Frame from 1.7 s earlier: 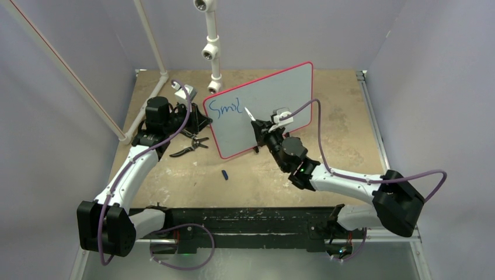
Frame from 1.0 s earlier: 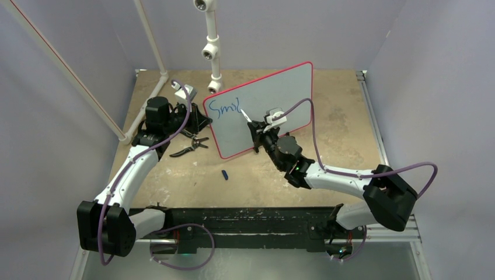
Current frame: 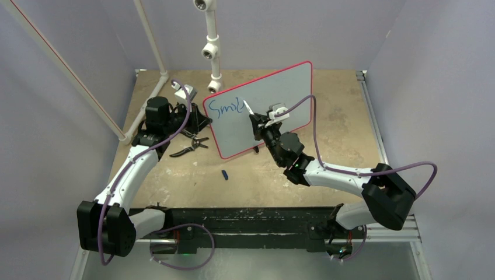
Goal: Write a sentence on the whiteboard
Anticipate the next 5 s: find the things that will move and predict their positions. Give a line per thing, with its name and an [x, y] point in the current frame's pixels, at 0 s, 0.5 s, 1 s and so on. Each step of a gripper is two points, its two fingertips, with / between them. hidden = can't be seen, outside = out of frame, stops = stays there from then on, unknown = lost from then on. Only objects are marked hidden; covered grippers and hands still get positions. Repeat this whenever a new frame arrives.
white marker pen: [251, 111] [250, 115] [249, 119] [251, 121] [255, 120] [260, 119] [257, 118] [257, 118] [256, 119] [255, 121] [258, 115]
robot's right gripper: [252, 113]/[253, 113] [251, 118]/[251, 118] [251, 121]/[252, 121] [253, 123]/[254, 123] [255, 122]/[256, 122] [262, 121]/[263, 121] [259, 120]/[260, 119] [258, 120]/[259, 120] [258, 120]/[259, 120] [256, 123]/[257, 123] [259, 117]/[260, 117]

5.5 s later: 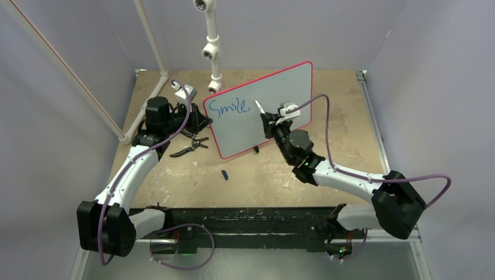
white marker pen: [261, 111] [260, 108] [260, 114] [262, 115] [258, 122] [261, 117] [262, 113] [265, 111] [268, 107] [268, 110] [267, 113]
robot's right gripper: [263, 112]/[264, 112] [261, 110]/[262, 110] [262, 115]/[262, 115] [264, 116]/[264, 116] [259, 123]/[260, 123] [262, 119]/[263, 119] [263, 115]/[264, 114] [266, 112]/[267, 112] [269, 109]/[270, 109] [265, 106]/[266, 106] [266, 111]/[266, 111]

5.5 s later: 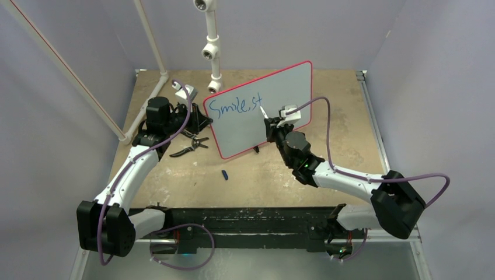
white marker pen: [266, 116] [270, 113] [272, 107] [271, 109] [271, 112] [271, 107] [272, 110] [275, 113] [276, 110] [275, 105] [277, 105]
robot's right gripper: [267, 118]/[268, 118] [271, 115]/[271, 114] [273, 108]/[274, 108] [271, 109]/[272, 109] [272, 115]/[273, 115] [272, 109]/[273, 108] [272, 110]/[273, 110] [275, 114]/[276, 114] [278, 110]/[279, 110] [276, 107]/[276, 107] [276, 111]/[276, 111]

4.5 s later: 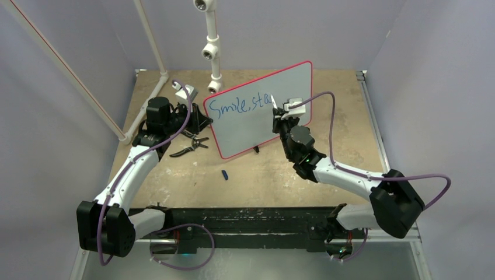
white marker pen: [275, 105] [277, 105] [279, 105] [281, 103] [280, 106] [277, 109] [272, 114] [266, 120] [270, 119] [284, 110] [289, 109]
robot's right gripper: [276, 107]/[276, 107] [276, 112]/[276, 112] [279, 110]/[279, 110] [281, 104]/[282, 104] [280, 105]/[281, 105] [278, 111]/[279, 111] [271, 116]/[272, 116] [265, 122]/[266, 122] [269, 121]/[270, 121] [285, 112]/[286, 112] [292, 110]/[293, 110]

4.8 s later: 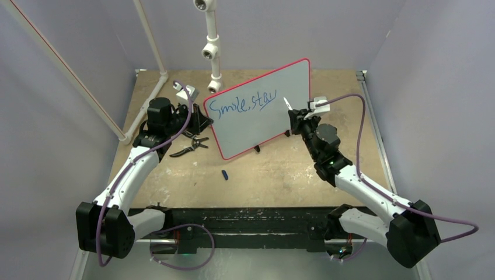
white marker pen: [290, 108] [288, 111] [287, 108] [286, 101] [285, 94] [285, 95] [286, 103] stops
robot's right gripper: [291, 109]/[292, 109] [289, 113]/[289, 113] [289, 110]/[289, 110] [288, 98]/[288, 97] [285, 90]/[286, 90] [286, 96]/[287, 96] [287, 105]/[288, 105] [288, 99]/[289, 99] stops

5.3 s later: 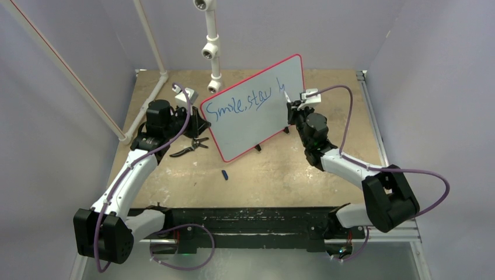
white marker pen: [289, 101] [291, 101] [290, 96] [291, 94] [291, 97] [292, 99] [292, 97] [292, 95] [303, 93] [310, 94] [316, 94]
robot's left gripper: [208, 122]/[210, 123] [208, 122]/[210, 123] [208, 123]/[210, 123] [208, 123]/[210, 123] [208, 123]/[210, 123] [208, 123]/[210, 123] [208, 123]/[210, 123] [208, 123]/[210, 123] [204, 120]/[210, 123] [189, 116]/[201, 119] [254, 148]/[265, 152]
robot's right gripper: [289, 102]/[289, 102] [291, 102]/[292, 102] [290, 98]/[291, 98] [290, 95]/[291, 95] [290, 99]/[291, 99] [291, 101]/[292, 101] [291, 94]/[292, 94] [292, 96]/[293, 96] [306, 95]/[306, 95] [311, 97]/[311, 97] [318, 99]/[319, 99]

